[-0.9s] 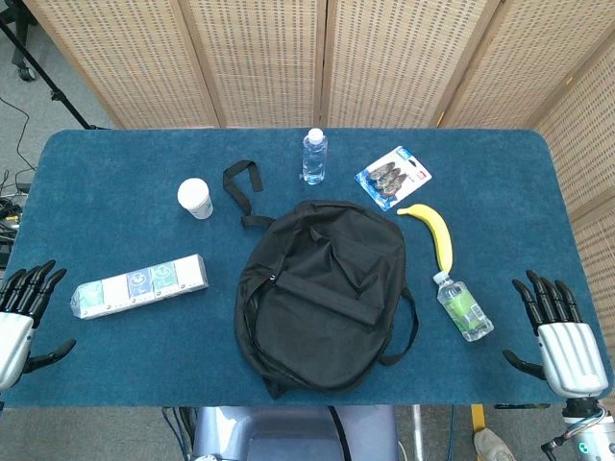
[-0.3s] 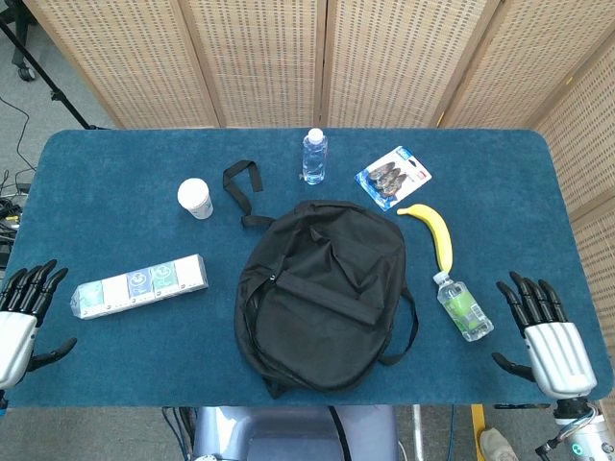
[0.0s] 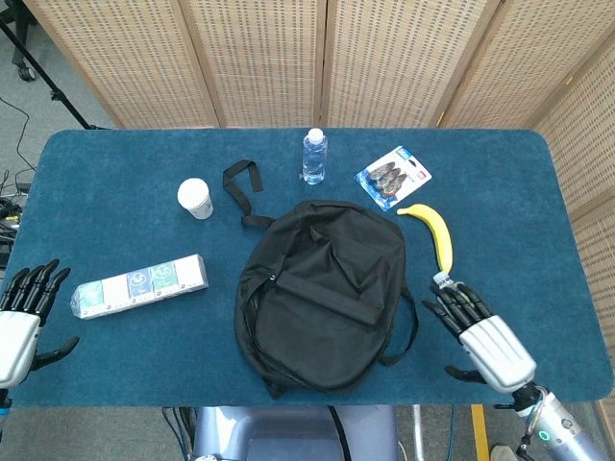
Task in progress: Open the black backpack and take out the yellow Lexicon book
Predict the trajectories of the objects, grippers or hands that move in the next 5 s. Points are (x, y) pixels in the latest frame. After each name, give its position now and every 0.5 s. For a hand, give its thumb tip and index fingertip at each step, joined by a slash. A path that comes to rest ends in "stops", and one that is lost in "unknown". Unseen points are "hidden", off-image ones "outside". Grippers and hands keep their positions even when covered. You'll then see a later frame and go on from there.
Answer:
left robot hand: (79, 338)/(70, 269) (69, 332)/(57, 262) (62, 330)/(47, 260) (74, 332)/(63, 264) (124, 339)/(138, 280) (180, 356)/(212, 309) (237, 369)/(275, 331) (268, 361)/(305, 328) (283, 355)/(318, 322) (294, 344)/(326, 315) (304, 332)/(322, 317)
right robot hand: (446, 368)/(423, 302) (373, 399)/(332, 353) (337, 370)/(318, 346) (333, 351)/(323, 334) (341, 312)/(331, 297) (340, 296)/(329, 279) (336, 292)/(326, 272) (337, 291)/(327, 271) (339, 290)/(330, 270) (342, 289)/(333, 268) (345, 287)/(337, 266)

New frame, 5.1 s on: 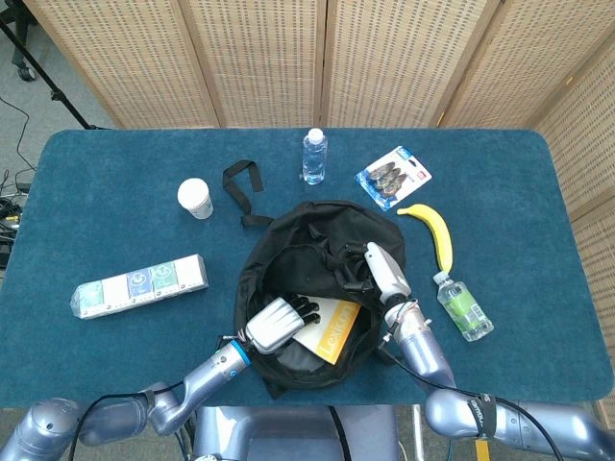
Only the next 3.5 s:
yellow and white Lexicon book: (319, 325) (315, 317) (294, 308) (243, 273) (185, 227) (160, 252) (151, 259) (150, 259)
left robot hand: (307, 329)/(320, 318) (297, 323)/(309, 316) (265, 311)/(281, 302) (205, 269)/(223, 258) (147, 231)/(164, 219) (137, 255)/(150, 244) (135, 303)/(145, 246) (110, 307)/(108, 234)
right robot hand: (346, 286)/(337, 265) (354, 279)/(347, 260) (368, 272)/(362, 254) (374, 279)/(368, 261) (368, 297)/(361, 279) (362, 322)/(354, 302) (358, 333)/(337, 310) (394, 326)/(369, 293)

